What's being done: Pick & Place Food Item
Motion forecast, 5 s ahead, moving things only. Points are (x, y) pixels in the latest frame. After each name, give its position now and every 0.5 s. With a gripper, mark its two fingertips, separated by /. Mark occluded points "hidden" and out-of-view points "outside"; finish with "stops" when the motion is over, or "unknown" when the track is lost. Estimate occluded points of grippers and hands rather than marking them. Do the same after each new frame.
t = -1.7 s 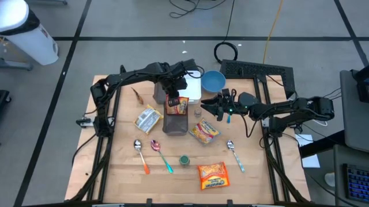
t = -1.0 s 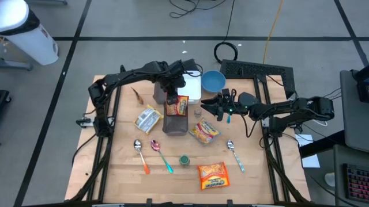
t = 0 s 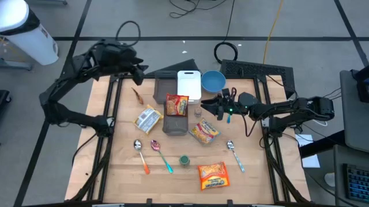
robot's left gripper: (144, 61)/(149, 66) (150, 57)/(155, 61) (138, 73)/(144, 74) (125, 81)/(132, 79) (137, 90)/(143, 88) (136, 92)/(142, 89) (134, 93)/(140, 89) (135, 94)/(141, 91) stops
robot's right gripper: (200, 105)/(201, 102) (200, 108)/(200, 105) (200, 114)/(199, 111) (200, 98)/(201, 93) (201, 78)/(203, 72) (205, 79)/(206, 74) (205, 83)/(206, 78) stops

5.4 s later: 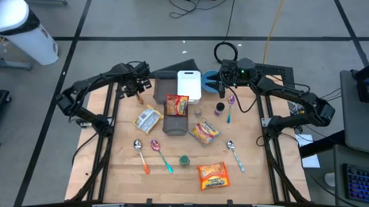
small orange seasoning packet: (138, 97) (139, 97) (140, 99) (135, 80) (143, 74) (151, 68) (156, 67) (159, 69) (160, 69) stops
robot's left gripper: (134, 96)/(139, 94) (136, 95)/(137, 95) (137, 96)/(137, 96) (132, 77)/(132, 77) (133, 59)/(133, 59) (143, 61)/(143, 61) (153, 66)/(153, 66) (154, 66)/(154, 66) (157, 66)/(157, 66) (159, 65)/(159, 65) (160, 64)/(160, 64)
robot's right gripper: (205, 83)/(206, 78) (205, 83)/(206, 78) (205, 85)/(207, 80) (205, 86)/(206, 81) (201, 96)/(202, 91) (198, 98)/(198, 92) (195, 103)/(196, 98) (195, 99)/(197, 94) (198, 92)/(199, 87) stops

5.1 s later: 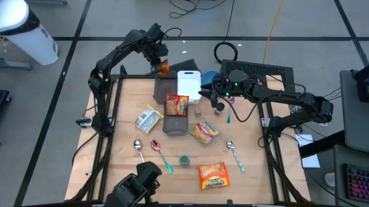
small orange seasoning packet: (163, 68) (164, 72) (164, 74) stops
robot's left gripper: (160, 65)/(160, 65) (161, 69)/(161, 69) (160, 71)/(160, 71) (159, 71)/(159, 72) (159, 71)/(159, 71) (160, 69)/(160, 70) (160, 68)/(160, 70) (158, 69)/(158, 70) (156, 64)/(157, 65) (145, 40)/(146, 41) (125, 33)/(127, 34)

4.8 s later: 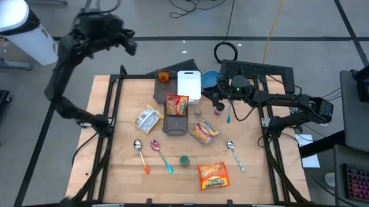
robot's left gripper: (133, 31)/(135, 32) (120, 50)/(121, 51) (138, 74)/(139, 76) (176, 96)/(176, 98) (178, 102)/(178, 104) (178, 101)/(179, 103) (179, 100)/(179, 102) (179, 100)/(179, 102) (179, 100)/(179, 102) (176, 92)/(177, 93) (165, 81)/(165, 83)
robot's right gripper: (201, 92)/(203, 89) (200, 92)/(203, 90) (200, 91)/(203, 89) (201, 90)/(204, 88) (221, 80)/(224, 77) (231, 92)/(235, 90) (226, 97)/(232, 95) (226, 94)/(234, 93) (219, 84)/(226, 83) (217, 79)/(224, 78) (226, 90)/(234, 92)

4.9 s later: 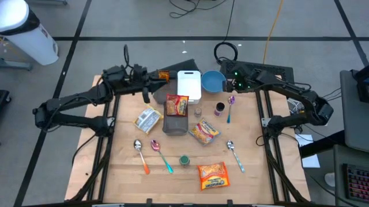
iridescent purple spoon: (230, 109) (230, 109) (230, 109) (230, 109) (230, 109) (231, 109) (232, 109) (233, 109) (231, 106) (227, 97) (220, 87)
robot's left gripper: (167, 81)/(167, 82) (162, 89)/(161, 90) (161, 91)/(161, 93) (161, 91)/(161, 93) (162, 91)/(161, 93) (162, 91)/(161, 92) (162, 90)/(161, 92) (162, 91)/(161, 92) (162, 91)/(161, 92) (162, 90)/(161, 92) (167, 89)/(167, 90)
robot's right gripper: (227, 89)/(235, 90) (225, 100)/(234, 101) (229, 103)/(237, 104) (227, 106)/(236, 108) (228, 108)/(236, 111) (230, 109)/(235, 111) (232, 110)/(233, 110) (232, 109)/(232, 109) (230, 105)/(230, 105) (227, 95)/(227, 95) (214, 80)/(214, 80)

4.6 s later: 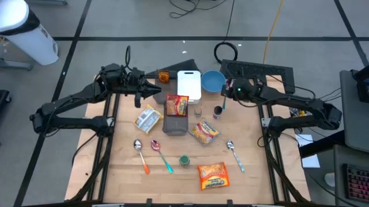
iridescent purple spoon: (226, 95) (218, 85) (210, 74) (211, 73) (210, 72) (209, 72) (209, 72) (209, 72) (209, 71) (209, 71) (208, 67)
robot's left gripper: (162, 89)/(162, 90) (171, 89)/(171, 90) (196, 86)/(195, 89) (208, 83)/(209, 87) (210, 84)/(210, 89) (210, 84)/(210, 88) (210, 85)/(210, 86) (210, 85)/(210, 86) (210, 85)/(210, 86) (210, 85)/(210, 86) (209, 80)/(209, 81)
robot's right gripper: (225, 92)/(225, 92) (212, 78)/(212, 78) (210, 73)/(210, 73) (210, 74)/(210, 74) (210, 72)/(210, 72) (208, 73)/(208, 73) stops

